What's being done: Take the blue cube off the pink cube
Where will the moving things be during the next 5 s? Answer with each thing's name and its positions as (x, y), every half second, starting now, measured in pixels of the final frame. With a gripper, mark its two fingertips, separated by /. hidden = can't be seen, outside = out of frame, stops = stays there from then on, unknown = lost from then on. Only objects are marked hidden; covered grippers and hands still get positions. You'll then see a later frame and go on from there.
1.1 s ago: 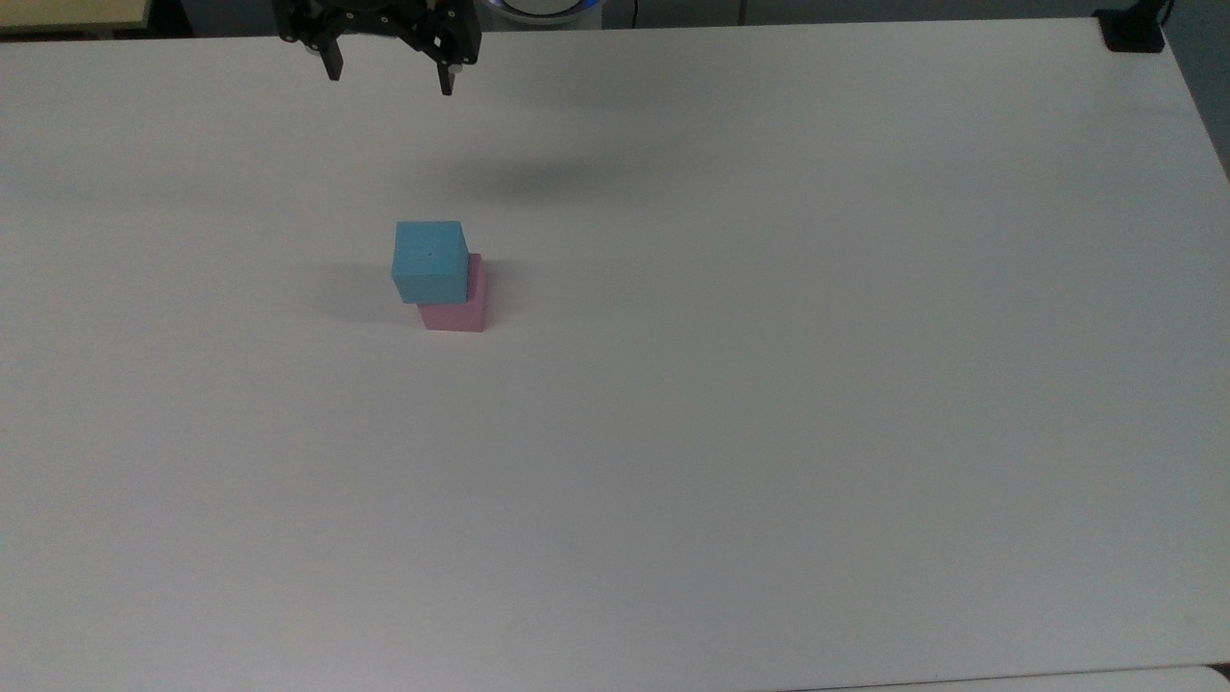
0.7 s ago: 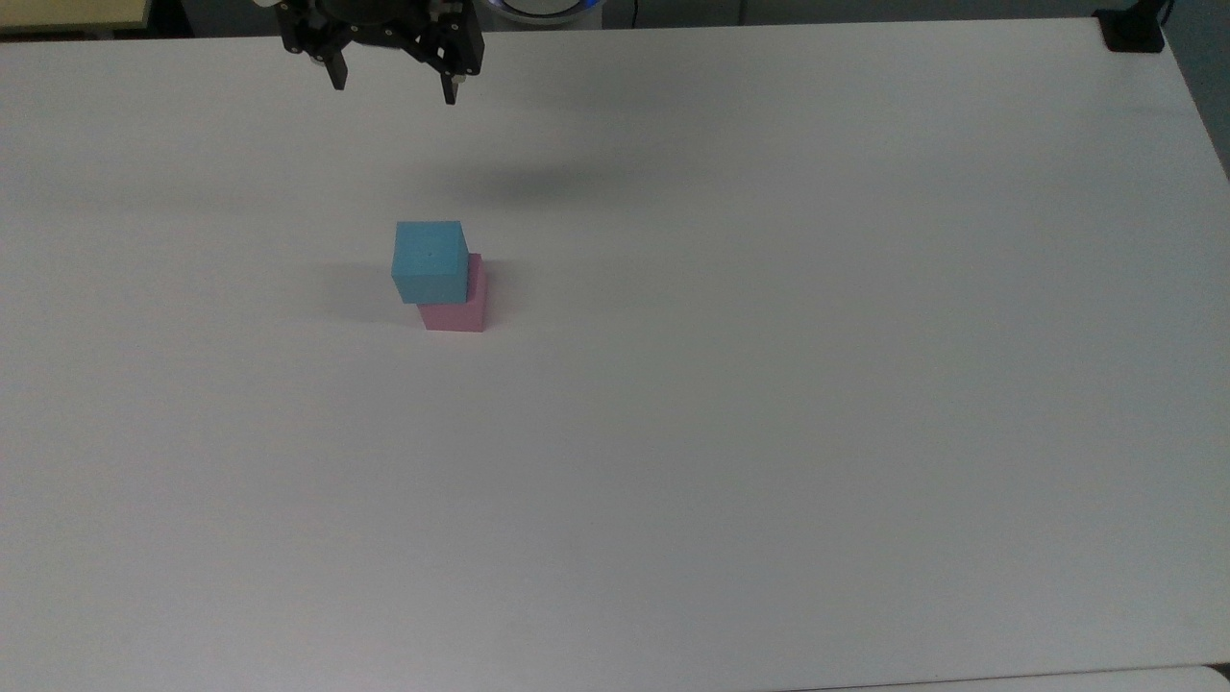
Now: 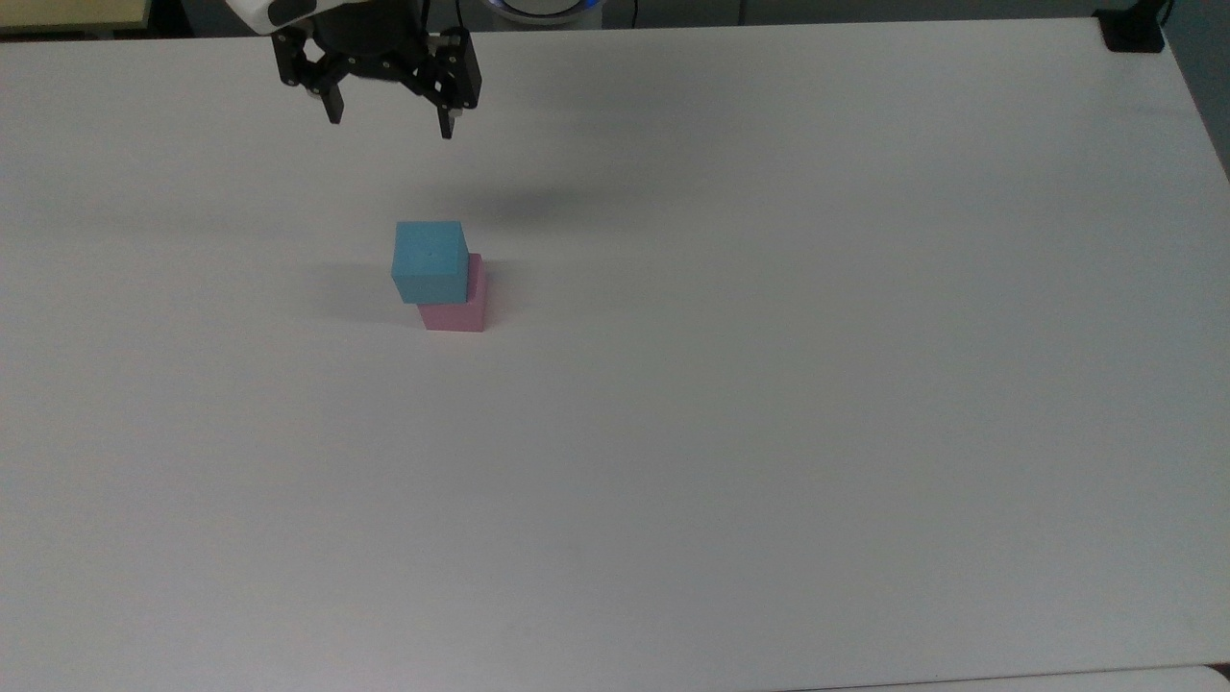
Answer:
blue cube: (430, 263) (430, 263) (430, 263) (427, 265) (345, 264) (231, 303) (182, 335) (163, 352) stops
gripper: (341, 122)/(442, 136) (364, 223)/(458, 234) (374, 246)/(464, 249) (397, 252)/(452, 253) (320, 244)/(378, 247) (189, 291)/(246, 296) (140, 325)/(197, 332) (119, 326)/(203, 337) (133, 273)/(230, 302) (346, 89)/(455, 97) (399, 58)/(508, 60)

